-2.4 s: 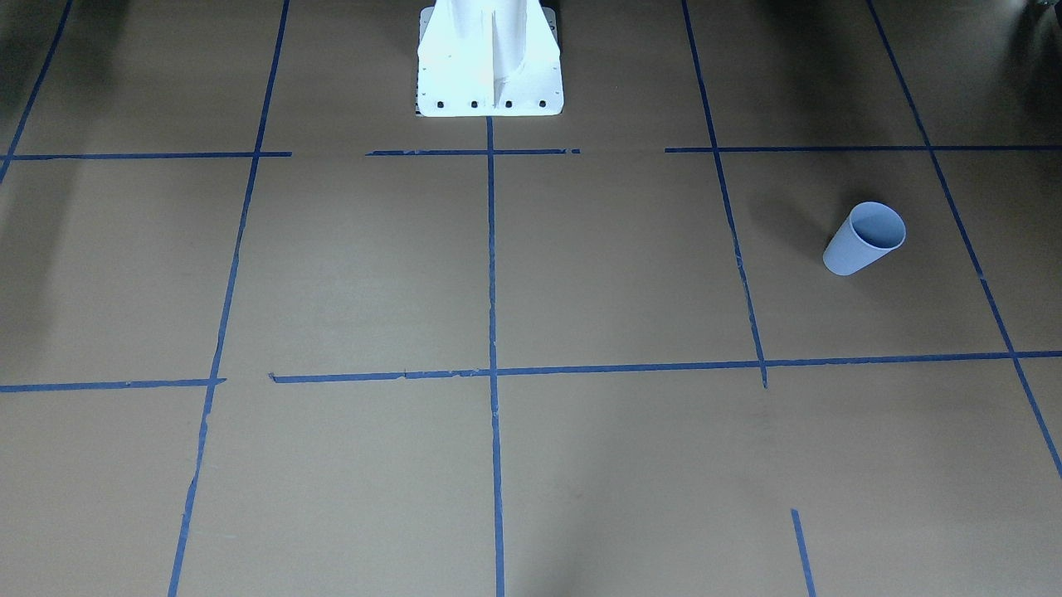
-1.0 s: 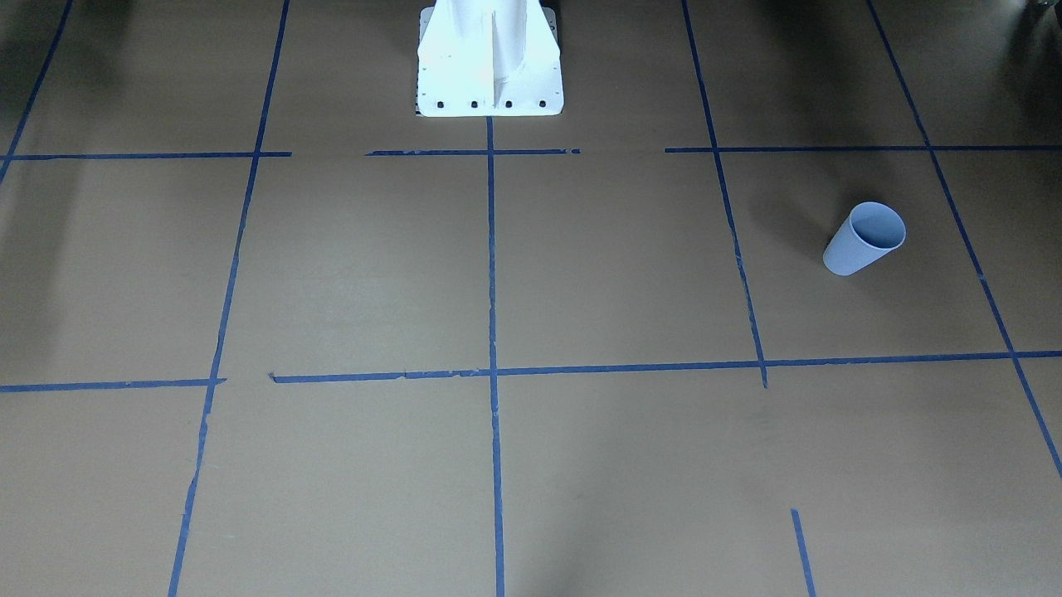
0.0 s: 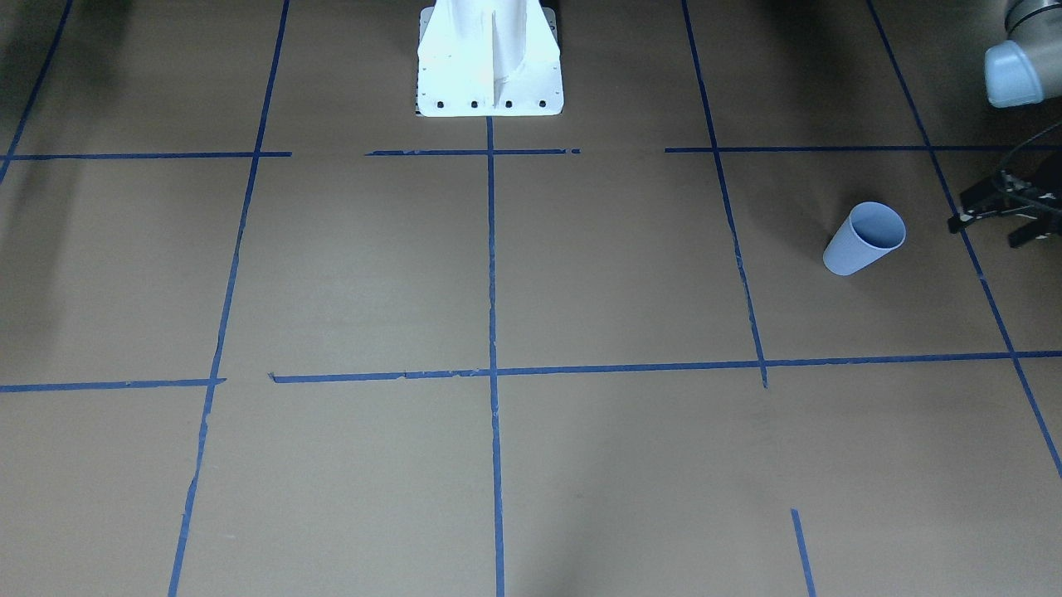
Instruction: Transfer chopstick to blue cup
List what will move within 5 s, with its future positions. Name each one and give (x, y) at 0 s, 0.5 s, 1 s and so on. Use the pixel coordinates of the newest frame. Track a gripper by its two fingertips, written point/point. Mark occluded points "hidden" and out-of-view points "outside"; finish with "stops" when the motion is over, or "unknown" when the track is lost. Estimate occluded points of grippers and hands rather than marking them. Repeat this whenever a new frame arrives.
blue cup: (865, 237) (865, 237) (865, 237) (863, 238) (846, 239) (727, 242) (609, 246) (499, 249) (492, 248) stops
robot's left gripper: (1016, 242)/(958, 228) (954, 241)/(899, 234) (930, 236)/(876, 230) (913, 237)/(867, 234) (881, 244)/(876, 244) (845, 257)/(842, 256) (659, 250)/(656, 250) (526, 247)/(524, 247) (512, 247)/(510, 247) (523, 244)/(498, 246) (575, 224)/(514, 224)

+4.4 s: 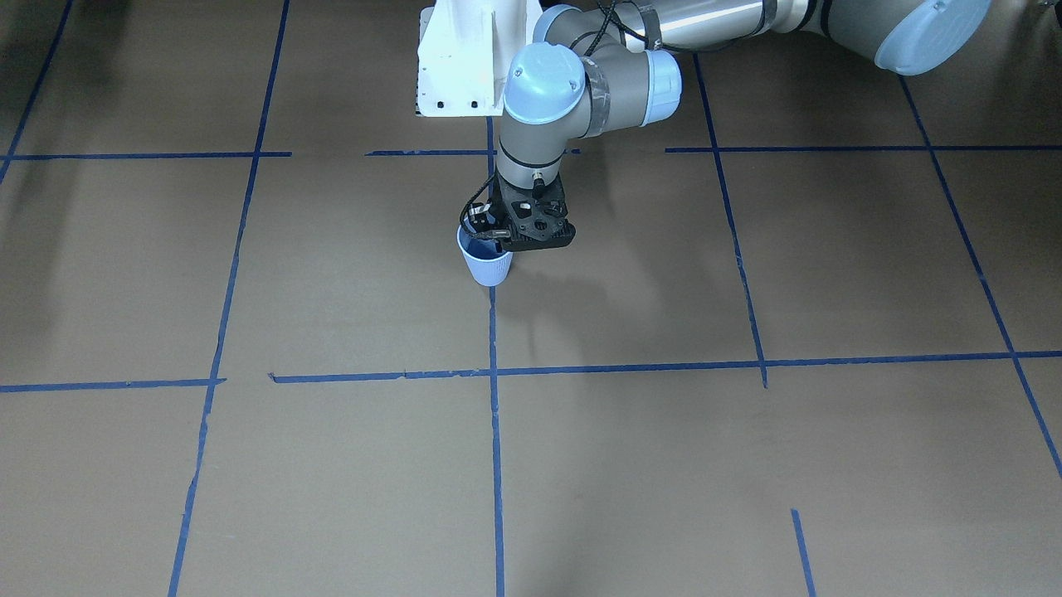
robot's left gripper: (520, 245)/(502, 247) (562, 228)/(503, 230) (690, 219)/(626, 208) (729, 221)/(665, 207) (819, 226)/(753, 212) (1054, 206)/(980, 198) outside outside stops

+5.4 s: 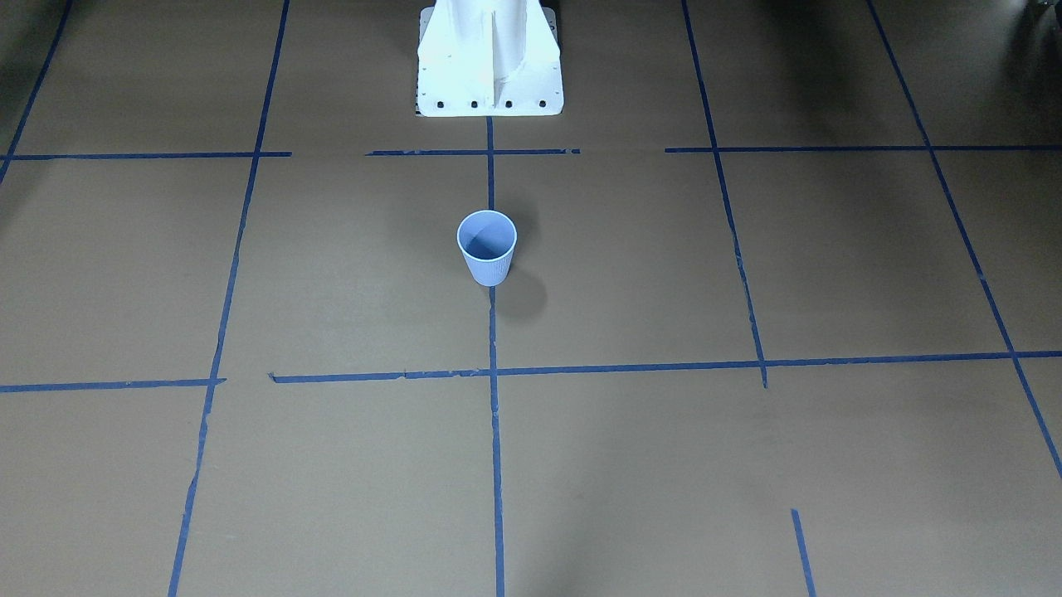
pink chopstick: hidden hidden hidden hidden hidden (58, 240) (218, 235) (378, 230) (453, 229) stops
robot's right gripper: outside outside outside outside outside outside (255, 257)/(249, 256) (393, 244)/(387, 241) (417, 252)/(412, 249) stops

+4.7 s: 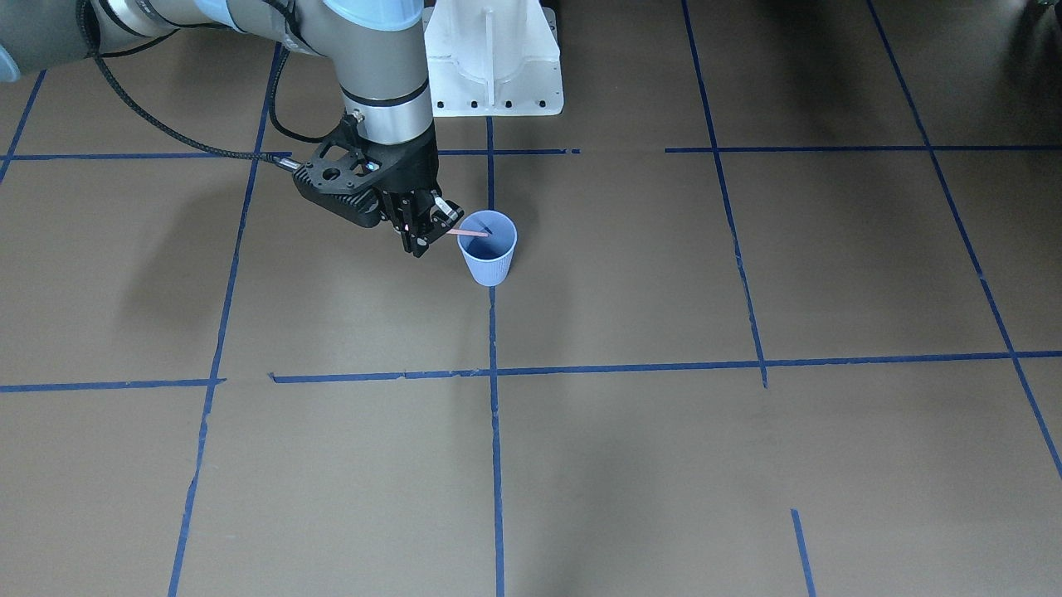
robot's right gripper: (420, 251)/(415, 248) (429, 251)/(414, 244) (449, 252)/(397, 228) (392, 262)/(323, 243) (181, 303)/(100, 303) outside outside outside stops

